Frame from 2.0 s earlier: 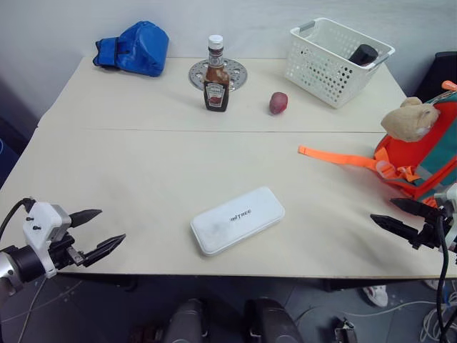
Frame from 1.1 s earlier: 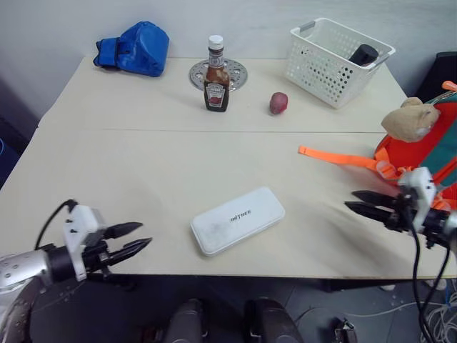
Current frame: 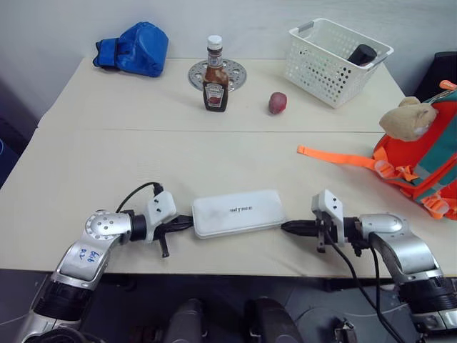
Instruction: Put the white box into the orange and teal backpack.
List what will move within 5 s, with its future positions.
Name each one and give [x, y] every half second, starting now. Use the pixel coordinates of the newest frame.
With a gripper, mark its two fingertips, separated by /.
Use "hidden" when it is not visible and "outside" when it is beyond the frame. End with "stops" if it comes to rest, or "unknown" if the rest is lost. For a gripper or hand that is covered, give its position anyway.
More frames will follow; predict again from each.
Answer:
white box: [239, 213] [242, 212] [241, 212] [237, 210] [235, 204] [219, 181] [194, 148] [199, 136] [197, 133] [168, 128] [165, 124]
orange and teal backpack: [436, 152] [436, 152] [436, 152] [443, 158] [440, 154] [442, 155] [442, 155] [440, 154] [435, 148] [404, 142] [342, 150]
beige plush keychain: [410, 121] [410, 121] [410, 121] [419, 126] [414, 124] [417, 124] [417, 124] [415, 123] [406, 110] [341, 117] [264, 150]
left gripper: [196, 219]/[198, 222] [169, 217]/[173, 224] [189, 217]/[192, 216] [214, 210]/[217, 204] [223, 206]/[226, 201] [205, 189]/[208, 183] [180, 162]/[182, 154] [187, 153]/[189, 145] [186, 149]/[188, 141] [163, 142]/[164, 134] [157, 138]/[159, 130]
right gripper: [281, 225]/[281, 227] [291, 211]/[290, 212] [286, 205]/[286, 207] [281, 210]/[281, 213] [278, 217]/[278, 219] [299, 213]/[296, 219] [398, 202]/[381, 212] [435, 178]/[420, 176] [414, 150]/[398, 147] [358, 149]/[341, 156] [324, 178]/[308, 198]

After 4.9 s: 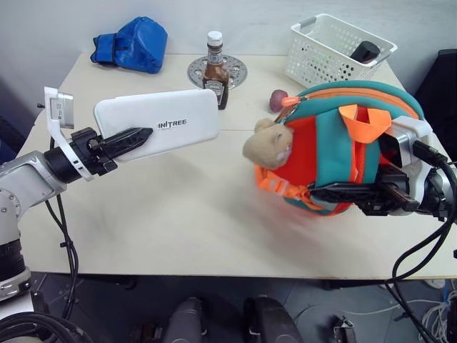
white box: [157, 124] [194, 123] [207, 137] [207, 149] [209, 129] [227, 131] [258, 148] hidden hidden hidden hidden
orange and teal backpack: [346, 146] [327, 164] [323, 162] [322, 160] [322, 162] [325, 163] [321, 163] [311, 160] [301, 157] stops
beige plush keychain: [268, 145] [245, 171] [242, 174] [246, 175] [243, 167] [247, 170] [244, 174] [244, 174] [245, 174] [224, 151] [218, 141]
left gripper: [151, 138]/[154, 130] [179, 140]/[181, 132] [188, 148]/[190, 149] [188, 155]/[188, 159] [191, 136]/[192, 139] [210, 140]/[211, 142] [242, 154]/[242, 161] [236, 143]/[235, 162] [230, 132]/[227, 163] [233, 142]/[234, 178] [218, 122]/[225, 163]
right gripper: [325, 174]/[308, 191] [319, 197]/[306, 224] [309, 191]/[294, 217] [306, 189]/[290, 214] [306, 193]/[290, 219] [305, 194]/[289, 221] [303, 193]/[286, 219] [293, 188]/[277, 213] [284, 184]/[267, 206] [281, 182]/[264, 205] [281, 182]/[264, 204]

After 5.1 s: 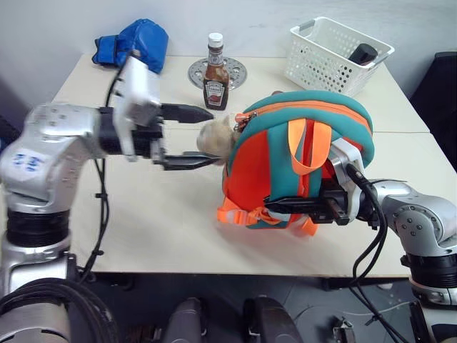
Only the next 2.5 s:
beige plush keychain: [217, 140] [218, 142] [211, 142] [197, 145] [182, 147] [205, 170]
left gripper: [214, 116]/[222, 159] [212, 124]/[221, 160] [207, 125]/[214, 155] [193, 129]/[196, 151] [180, 133]/[179, 147] [203, 158]/[205, 170]

